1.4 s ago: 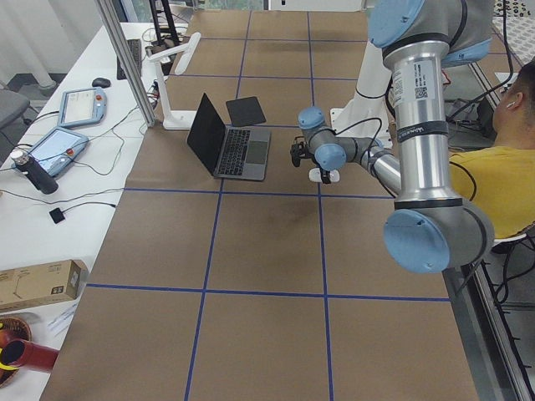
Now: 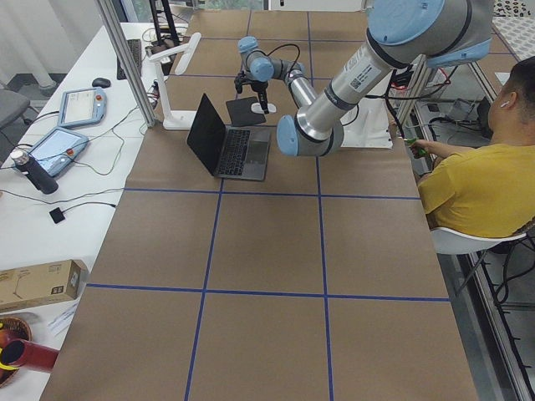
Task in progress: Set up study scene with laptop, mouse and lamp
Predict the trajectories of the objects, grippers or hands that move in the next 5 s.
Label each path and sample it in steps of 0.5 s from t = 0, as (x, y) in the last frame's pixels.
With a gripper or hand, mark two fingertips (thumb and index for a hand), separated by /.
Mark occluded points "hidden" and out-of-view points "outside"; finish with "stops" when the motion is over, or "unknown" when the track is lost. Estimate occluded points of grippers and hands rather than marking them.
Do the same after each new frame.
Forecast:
white computer mouse: (263, 108) (258, 111) (252, 113) (248, 115) stops
person's hand: (415, 143)/(410, 147) (418, 144)/(414, 149) (421, 145)/(418, 151) (422, 146)/(419, 152) (418, 147)/(414, 152) (414, 147)/(409, 151) (417, 157)/(412, 160) (421, 168)/(417, 171) stops
robot's left gripper: (267, 114)/(267, 106) (255, 116)/(255, 109) (252, 118)/(251, 110) (251, 117)/(250, 105) (252, 121)/(252, 108) (252, 141)/(257, 126) (241, 184)/(252, 168) (247, 240)/(259, 218) (274, 290)/(284, 261) (281, 306)/(288, 275) (274, 299)/(282, 268)

